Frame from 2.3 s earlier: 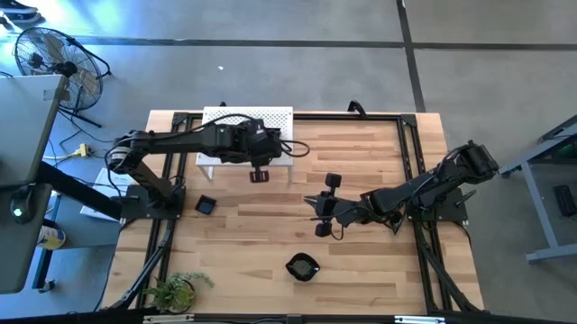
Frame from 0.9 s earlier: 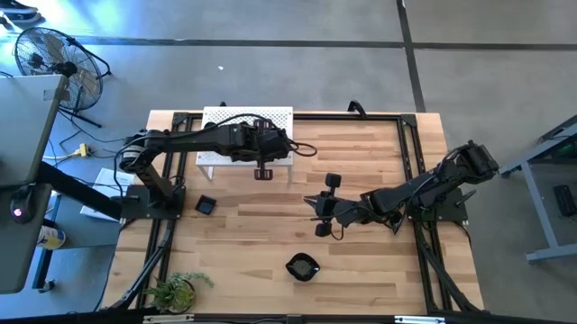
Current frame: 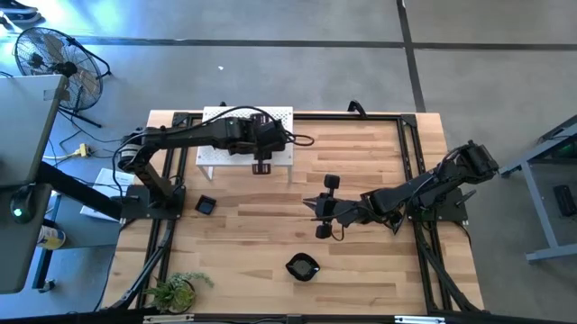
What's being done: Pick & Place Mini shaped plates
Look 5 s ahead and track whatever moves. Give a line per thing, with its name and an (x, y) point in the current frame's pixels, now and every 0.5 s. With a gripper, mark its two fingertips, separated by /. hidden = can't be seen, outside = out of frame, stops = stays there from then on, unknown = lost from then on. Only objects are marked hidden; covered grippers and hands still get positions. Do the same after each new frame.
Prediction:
robot's left gripper: (270, 139)/(270, 146) (271, 140)/(271, 143) (270, 138)/(270, 138) (270, 134)/(270, 134) (269, 133)/(270, 138) (273, 140)/(274, 141) (273, 151)/(273, 152) (270, 184)/(270, 185) (266, 191)/(266, 192) stops
robot's right gripper: (303, 201)/(303, 200) (303, 201)/(303, 200) (303, 201)/(303, 200) (303, 201)/(303, 200) (303, 201)/(303, 200) (303, 202)/(303, 201) (302, 201)/(303, 200) (339, 206)/(339, 205) (383, 217)/(388, 215) (389, 220)/(394, 219) (392, 219)/(392, 219)

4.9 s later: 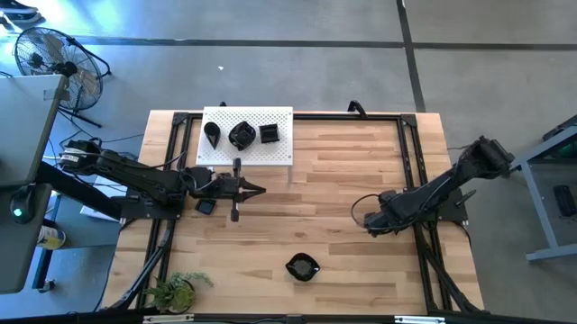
black teardrop mini plate: (394, 222) hidden hidden hidden hidden (287, 209) stops
robot's left gripper: (266, 191)/(266, 191) (266, 191)/(266, 191) (266, 186)/(266, 187) (266, 187)/(266, 187) (266, 187)/(266, 188) (266, 188)/(266, 188) (267, 200)/(267, 200) (272, 211)/(272, 212) (274, 215)/(279, 218) (280, 211)/(285, 213) (279, 209)/(285, 210)
robot's right gripper: (392, 219)/(392, 219) (374, 221)/(375, 221) (318, 213)/(318, 213) (290, 207)/(290, 207) (286, 209)/(288, 208) (288, 211)/(292, 208) (302, 208)/(302, 207) (337, 180)/(337, 180) (343, 182)/(343, 182) stops

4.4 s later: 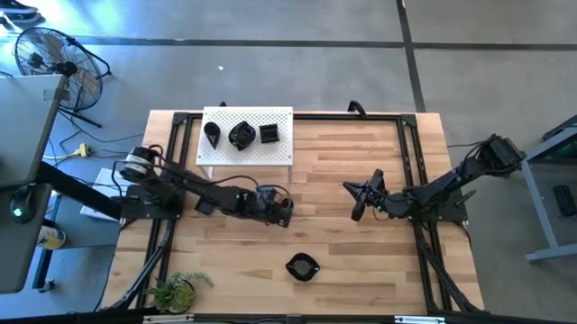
black teardrop mini plate: (287, 209) (287, 209) (285, 210) (283, 212) hidden hidden (229, 157) (217, 143) (209, 134) hidden hidden
robot's left gripper: (280, 211)/(285, 213) (279, 209)/(284, 211) (278, 207)/(283, 209) (280, 209)/(285, 211) (281, 208)/(282, 208) (263, 197)/(263, 197) (222, 159)/(222, 159) (204, 144)/(204, 144) (206, 136)/(206, 136) stops

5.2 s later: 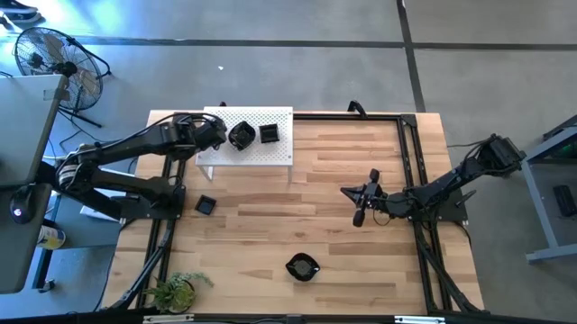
black square mini plate: (206, 205) (206, 205) (206, 205) hidden hidden hidden hidden hidden hidden (254, 191) hidden
robot's left gripper: (207, 134)/(209, 133) (202, 135)/(208, 131) (217, 143)/(218, 144) (228, 193)/(228, 194) (220, 205)/(224, 210) (209, 209)/(214, 213) (210, 207)/(215, 210) (211, 208)/(211, 209) (235, 219)/(235, 219) (257, 172)/(257, 172) (269, 135)/(269, 135)

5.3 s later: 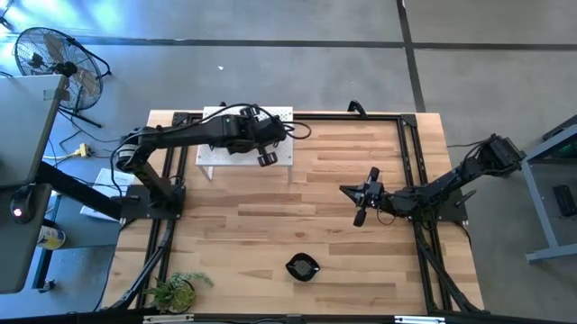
black leaf-shaped mini plate: (303, 267) (303, 267) (303, 267) (303, 267) (303, 267) (303, 267) (303, 267) (303, 267) (303, 267) (302, 267) (289, 259)
robot's left gripper: (268, 131)/(268, 131) (269, 133)/(269, 133) (268, 133)/(270, 137) (271, 136)/(273, 142) (292, 205)/(292, 205) (275, 221)/(275, 221) (259, 214)/(259, 214) (258, 220)/(258, 220) (258, 220)/(258, 220) (258, 220)/(258, 220) (259, 215)/(259, 215)
robot's right gripper: (339, 188)/(339, 188) (339, 188)/(339, 188) (339, 188)/(339, 188) (339, 189)/(339, 189) (337, 195)/(337, 195) (322, 204)/(322, 204) (312, 236)/(313, 231) (316, 255)/(318, 249) (306, 258)/(307, 252) (305, 257)/(305, 256) (295, 247)/(295, 247)

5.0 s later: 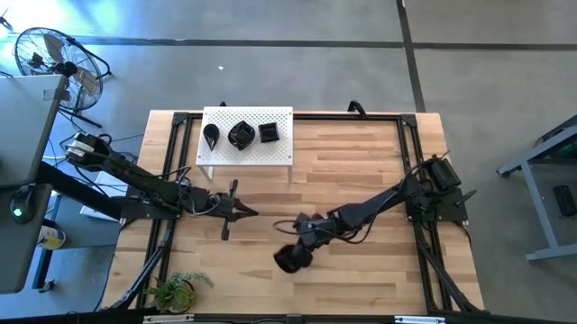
black leaf-shaped mini plate: (289, 259) (273, 221) (265, 203) stops
robot's left gripper: (259, 215)/(259, 215) (257, 212)/(257, 212) (256, 210)/(256, 210) (255, 210)/(255, 210) (254, 213)/(254, 213) (252, 216)/(252, 216) (251, 216)/(252, 221) (266, 219)/(265, 225) (264, 215)/(263, 220) stops
robot's right gripper: (295, 247)/(295, 247) (277, 213)/(277, 213) (276, 200)/(276, 200) (276, 203)/(278, 203) (277, 221)/(278, 219) (298, 203)/(298, 203) (311, 197)/(311, 197) (310, 202)/(310, 202) stops

